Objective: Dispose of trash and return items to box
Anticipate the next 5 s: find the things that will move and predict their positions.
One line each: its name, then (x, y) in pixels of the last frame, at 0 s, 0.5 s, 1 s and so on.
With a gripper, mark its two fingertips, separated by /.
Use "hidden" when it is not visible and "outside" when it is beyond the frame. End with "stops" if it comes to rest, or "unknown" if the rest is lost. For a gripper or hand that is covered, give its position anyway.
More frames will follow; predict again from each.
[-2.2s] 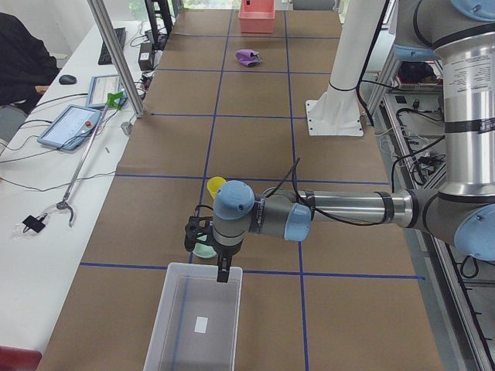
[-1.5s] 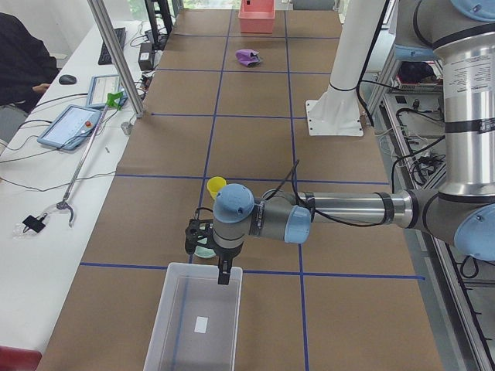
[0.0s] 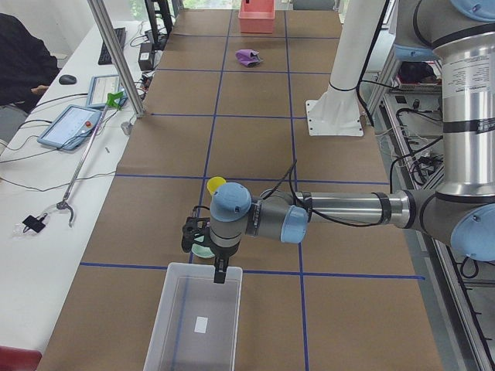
left gripper: (219, 283)/(220, 277) (218, 281)/(219, 275) (219, 279)/(219, 273) (218, 277)/(219, 271) (218, 262)/(219, 255) (218, 243)/(219, 237) (218, 226)/(217, 219) (217, 208)/(216, 201) (219, 204)/(218, 197) (222, 200)/(220, 195) (224, 196)/(221, 191)

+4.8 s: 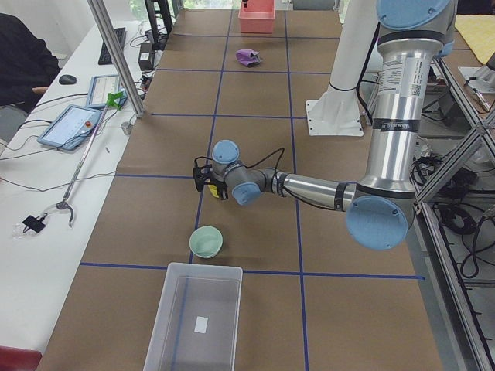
yellow cup: (217, 188) (215, 180) (208, 208) (202, 231) hidden hidden hidden hidden hidden hidden hidden
left gripper: (224, 199)/(221, 194) (224, 192)/(221, 187) (214, 223)/(212, 218) (203, 261)/(203, 256) (195, 305)/(196, 299) (188, 348)/(189, 342) outside outside outside outside outside

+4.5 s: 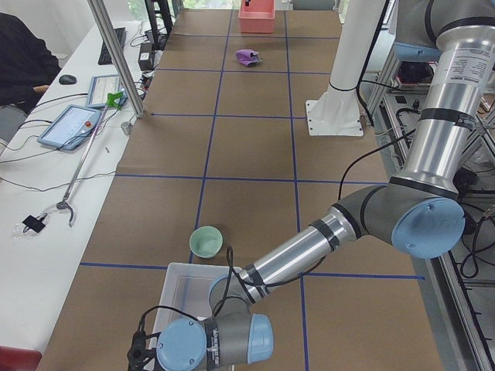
left gripper: outside outside outside (196, 252)/(194, 245) (207, 258)/(205, 251) (217, 263)/(214, 257) (216, 257)/(214, 252) (213, 259)/(211, 254) (207, 268)/(206, 263) (201, 278)/(200, 272) (203, 293)/(202, 286)

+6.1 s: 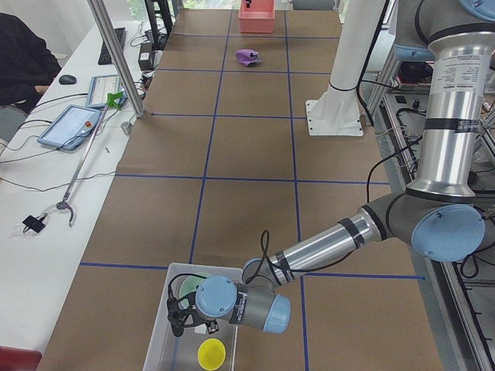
pale green bowl: (198, 291) (202, 294) (206, 297) stops
purple cloth: (248, 57) (248, 57) (248, 57) (248, 57) (248, 57) (248, 57) (248, 57) (248, 57) (248, 56) (247, 40) (247, 24)
left gripper: (213, 332)/(210, 325) (213, 330)/(210, 323) (213, 327)/(210, 320) (211, 314)/(209, 307) (207, 290)/(207, 284) (204, 267)/(205, 261) (204, 260)/(206, 254) (205, 257)/(207, 251) (207, 254)/(208, 248) (208, 251)/(210, 245) (209, 248)/(211, 242)
right gripper: (248, 8)/(248, 6) (248, 8)/(248, 6) (248, 8)/(248, 6) (249, 10)/(249, 8) (249, 14)/(249, 12) (250, 19)/(250, 16) (247, 30)/(247, 28) (244, 43)/(244, 41) (241, 56)/(241, 53) outside outside

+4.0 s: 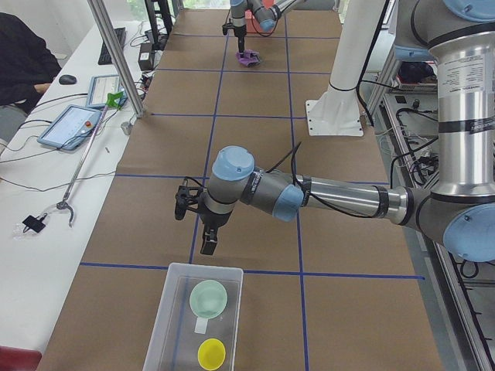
purple cloth: (248, 57) (247, 41) (247, 26) (248, 7) (253, 7) (258, 7) (261, 8) (260, 11) (259, 15) stops
left gripper: (207, 254)/(208, 248) (208, 251)/(209, 245) (209, 248)/(211, 242) (211, 242)/(213, 236) (213, 238)/(215, 232) (215, 234)/(217, 228) (217, 234)/(219, 228) (220, 246)/(221, 240) (222, 258)/(224, 252) (225, 268)/(227, 261) (229, 272)/(230, 265)

